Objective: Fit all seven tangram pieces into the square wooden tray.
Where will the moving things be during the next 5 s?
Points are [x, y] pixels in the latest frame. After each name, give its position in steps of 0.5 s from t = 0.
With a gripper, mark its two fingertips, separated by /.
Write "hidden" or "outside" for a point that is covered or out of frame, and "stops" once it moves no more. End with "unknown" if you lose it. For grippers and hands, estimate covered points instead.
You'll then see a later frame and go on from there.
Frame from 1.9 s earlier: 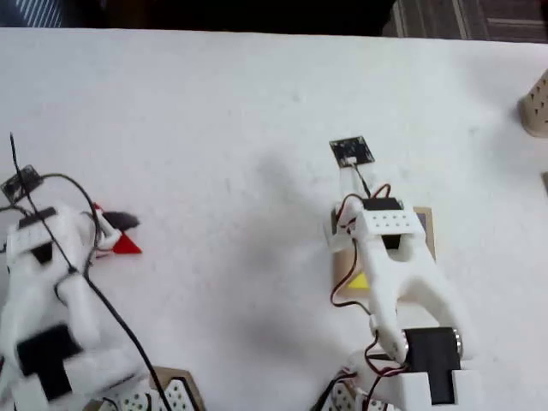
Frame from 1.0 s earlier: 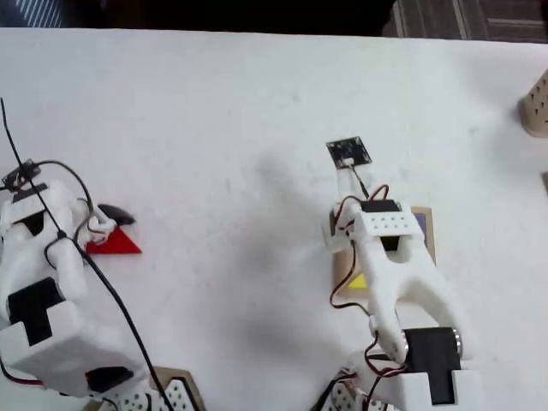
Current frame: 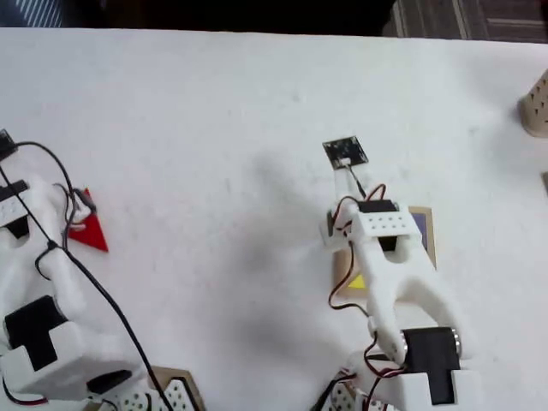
red triangle tangram piece: [87, 223] [86, 223] [91, 221] [93, 221] [94, 221] [95, 222] [96, 226] [97, 230] [97, 232] stops
left gripper: [95, 210]/[65, 226] [112, 209]/[65, 226] [106, 205]/[65, 223] [112, 208]/[67, 222] [115, 211]/[69, 221] [110, 216]/[70, 221] [102, 219]/[70, 223] [94, 223]/[70, 224] [89, 228]/[65, 228] [85, 233]/[58, 232] [83, 237]/[55, 235]

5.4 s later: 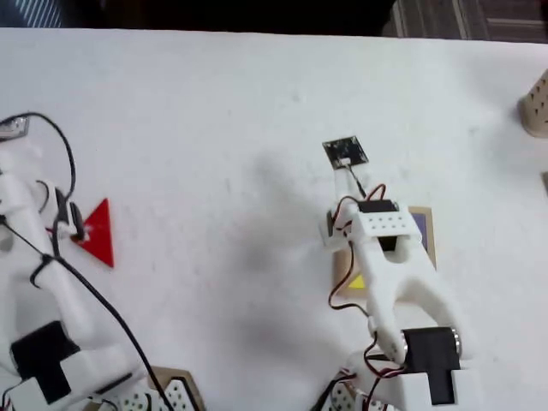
left gripper: [83, 239]/[53, 237] [115, 218]/[53, 233] [86, 222]/[49, 228] [58, 222]/[43, 223] [72, 224]/[55, 223] [90, 227]/[66, 225] [114, 233]/[67, 233] [102, 234]/[63, 233] [91, 229]/[59, 228] [79, 224]/[56, 222] [69, 219]/[52, 217]

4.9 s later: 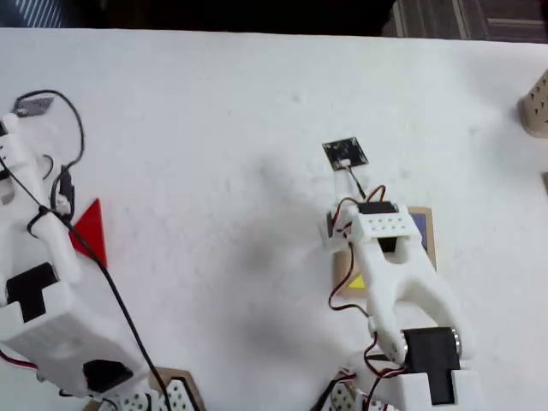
red triangle tangram piece: [90, 235] [90, 235] [90, 235] [90, 235] [90, 235] [91, 234] [93, 233] [94, 232] [95, 238] [98, 250] [101, 249]
left gripper: [70, 219]/[53, 218] [65, 218]/[49, 216] [65, 224]/[44, 221] [91, 237]/[45, 230] [111, 235]/[58, 231] [112, 235]/[62, 230] [112, 235]/[67, 229] [112, 235]/[71, 228] [113, 242]/[72, 233] [116, 256]/[75, 243] [120, 256]/[79, 242]

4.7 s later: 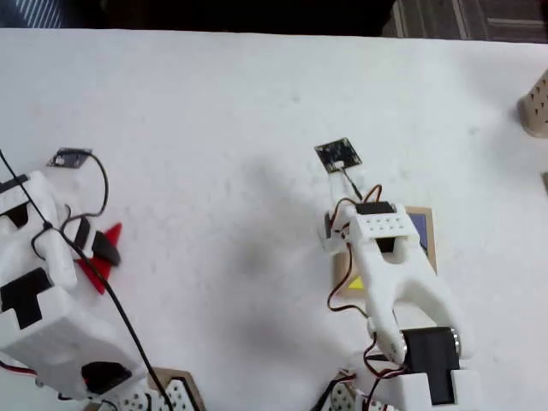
red triangle tangram piece: [99, 255] [103, 246] [120, 234] [198, 221] [284, 228] [370, 234] [377, 249] [382, 261] stops
left gripper: [118, 262]/[77, 247] [121, 252]/[80, 238] [138, 242]/[98, 227] [213, 233]/[178, 213] [295, 242]/[269, 214] [378, 251]/[360, 216] [382, 255]/[364, 225] [383, 244]/[364, 220] [351, 190]/[326, 175] [247, 219]/[209, 213] [164, 260]/[128, 260]
right gripper: [339, 250]/[356, 245] [342, 251]/[359, 246] [353, 253]/[370, 249] [391, 262]/[409, 262] [407, 273]/[424, 275] [422, 285]/[439, 289] [425, 288]/[443, 291] [428, 289]/[445, 293] [427, 290]/[444, 293] [422, 291]/[440, 295] [414, 283]/[431, 285]

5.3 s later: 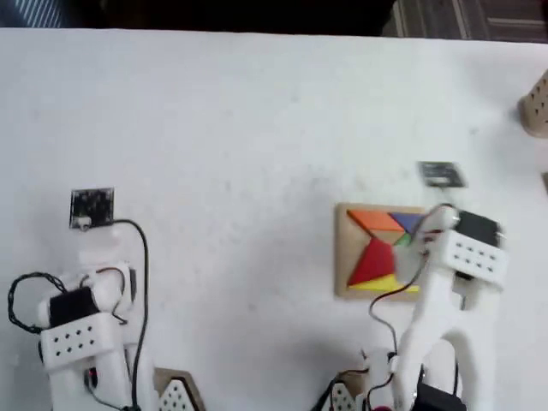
red triangle tangram piece: [382, 261] [382, 261] [382, 261] [382, 261] [384, 255] [387, 247] [386, 240] [384, 237] [384, 246] [384, 255] [380, 254]
left gripper: [134, 295]/[111, 298] [134, 294]/[114, 296] [145, 296]/[124, 296] stops
right gripper: [405, 269]/[423, 270] [353, 288]/[372, 279] [351, 278]/[370, 271] [359, 286]/[376, 278] [359, 266]/[376, 260] [357, 238]/[373, 234] [374, 221]/[390, 219] [393, 211]/[409, 212] [397, 231]/[413, 232] [401, 259]/[417, 260] [394, 273]/[409, 272]

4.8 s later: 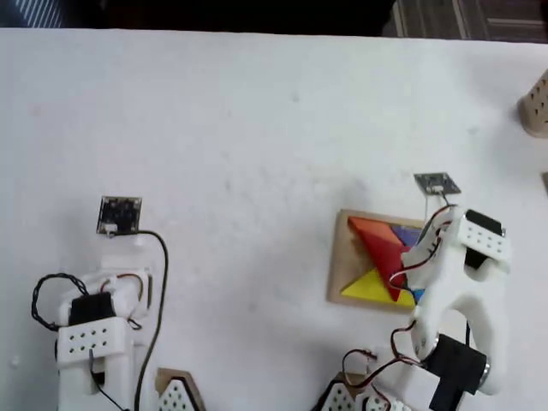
red triangle tangram piece: [384, 255] [374, 253] [373, 252] [373, 252] [365, 254] [358, 263] [356, 271] [354, 269] [354, 263] [354, 257] [355, 256]
right gripper: [408, 274]/[423, 274] [372, 272]/[387, 270] [395, 254]/[410, 254] [394, 242]/[409, 241] [383, 240]/[399, 238] [370, 254]/[386, 251] [356, 280]/[372, 274] [351, 296]/[366, 289] [353, 282]/[369, 276] [364, 268]/[380, 264] [367, 264]/[382, 261]

